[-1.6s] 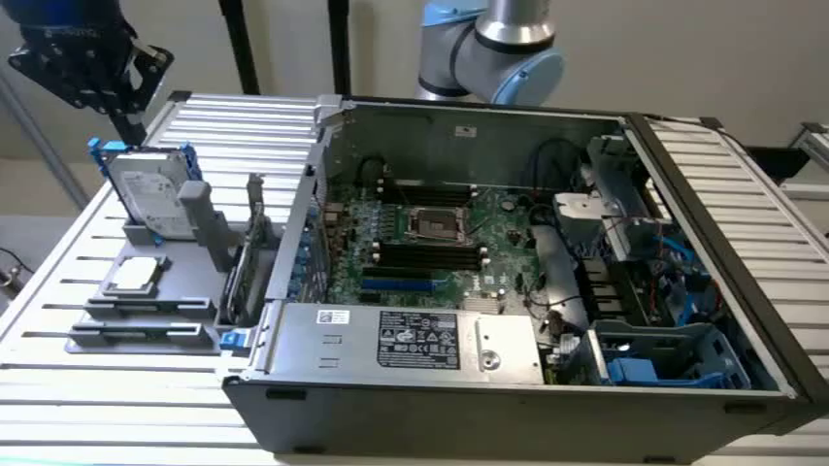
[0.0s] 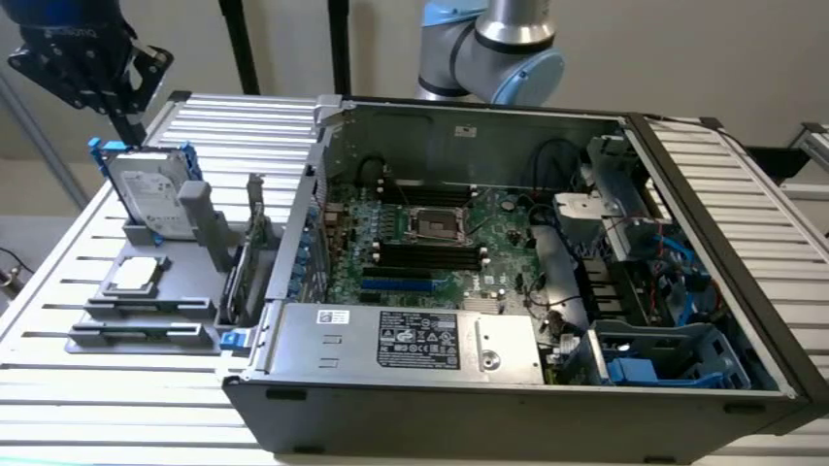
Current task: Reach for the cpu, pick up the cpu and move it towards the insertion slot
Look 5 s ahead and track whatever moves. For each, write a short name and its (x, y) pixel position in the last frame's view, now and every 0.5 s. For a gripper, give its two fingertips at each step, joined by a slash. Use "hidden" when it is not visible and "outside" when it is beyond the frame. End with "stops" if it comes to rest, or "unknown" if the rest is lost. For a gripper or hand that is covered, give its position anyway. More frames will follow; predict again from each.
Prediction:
black two-finger gripper: (132, 144)/(140, 141) (120, 148)/(128, 146) (107, 153)/(116, 150) (94, 157)/(104, 154) (83, 161)/(93, 159) (76, 163)/(87, 161) (69, 166)/(80, 164) (66, 166)/(82, 165) (55, 164)/(88, 165) (41, 162)/(97, 164) (39, 163)/(99, 165)

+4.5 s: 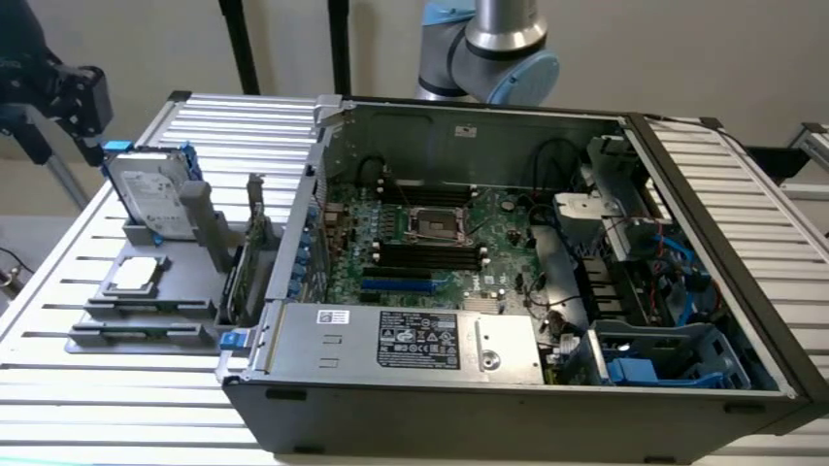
black two-finger gripper: (41, 162)/(97, 164) (39, 163)/(99, 165) (37, 163)/(101, 167) (35, 164)/(103, 168) (34, 168)/(104, 172) (35, 177)/(106, 180) (38, 185)/(108, 189) (42, 194)/(111, 196) (47, 202)/(115, 204) (52, 210)/(119, 212) (57, 217)/(125, 220)

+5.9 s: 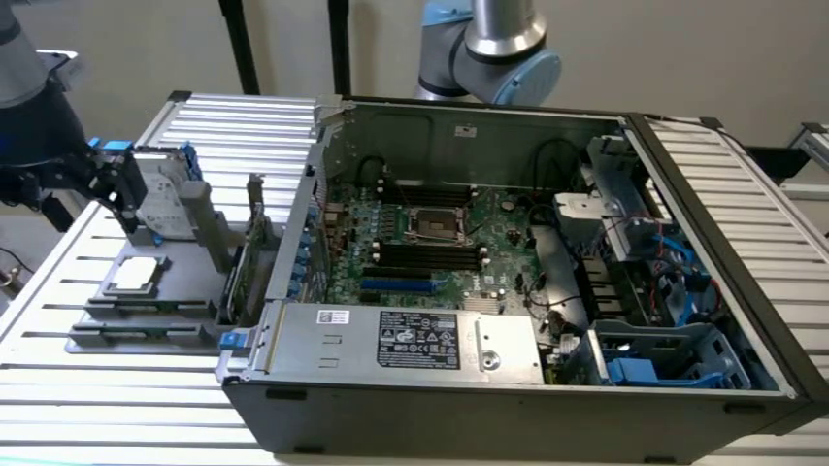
black two-finger gripper: (65, 229)/(131, 232) (69, 235)/(134, 238) (72, 241)/(136, 244) (76, 247)/(139, 250) (80, 253)/(142, 255) (84, 257)/(145, 260) (88, 261)/(149, 264) (93, 266)/(153, 268) (98, 270)/(158, 271) stops

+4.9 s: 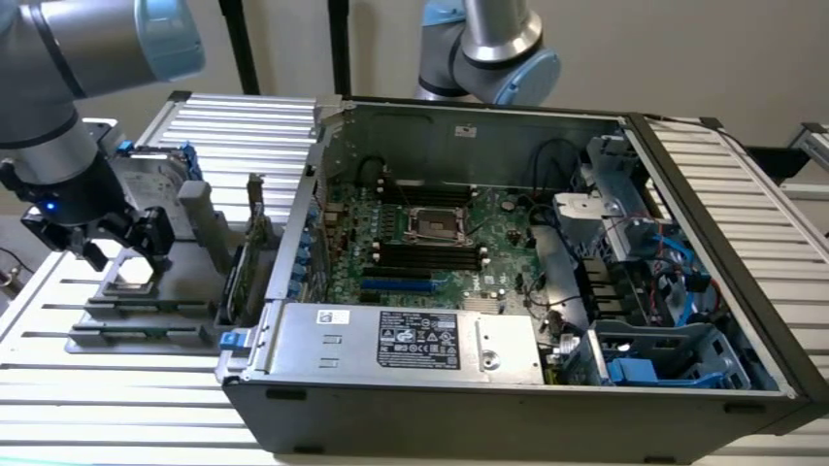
black two-finger gripper: (101, 269)/(159, 271) (102, 271)/(159, 273) (103, 273)/(159, 275) (104, 273)/(159, 276) (105, 274)/(159, 277) (107, 275)/(158, 277) (110, 275)/(157, 278) (113, 276)/(156, 278) (118, 276)/(154, 278) (117, 275)/(154, 277) (113, 269)/(150, 271)

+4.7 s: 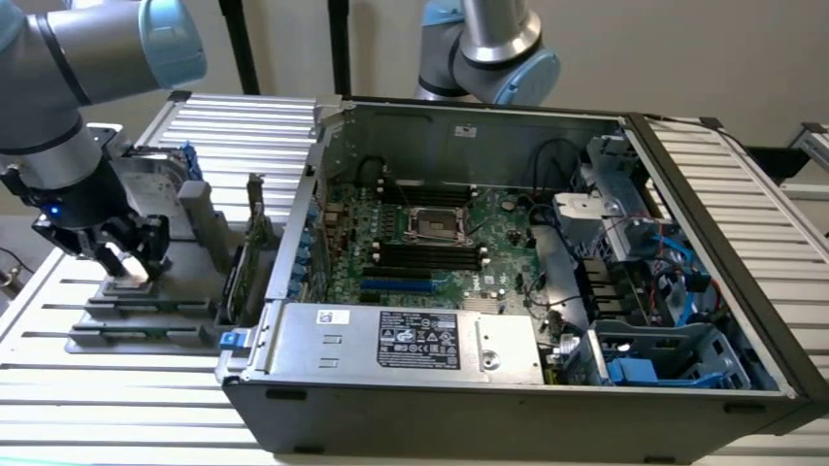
silver square CPU: (133, 272) (126, 262) (119, 251) (113, 239) (111, 226) (111, 211) (119, 198) (126, 184) (133, 171) (155, 168) (176, 165)
black two-finger gripper: (117, 274)/(154, 277) (110, 266)/(148, 267) (104, 255)/(142, 257) (98, 243)/(138, 244) (95, 230)/(136, 232) (93, 217)/(136, 219) (99, 204)/(144, 205) (104, 190)/(152, 190) (110, 176)/(159, 176) (131, 172)/(181, 173) (152, 169)/(203, 170)

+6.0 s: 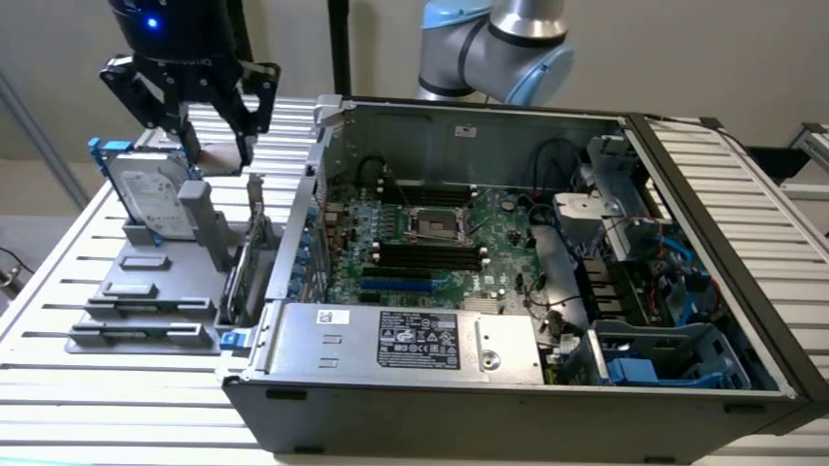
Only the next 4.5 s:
silver square CPU: (219, 159) (242, 157) (266, 157) (288, 157) (311, 157) (335, 156) (358, 155) (379, 151) (396, 146) (408, 141)
black two-finger gripper: (194, 162)/(246, 164) (218, 159)/(269, 162) (241, 159)/(291, 162) (264, 160)/(315, 163) (287, 160)/(338, 163) (310, 160)/(361, 163) (333, 159)/(384, 162) (356, 156)/(404, 159) (372, 151)/(420, 153) (385, 146)/(431, 149)

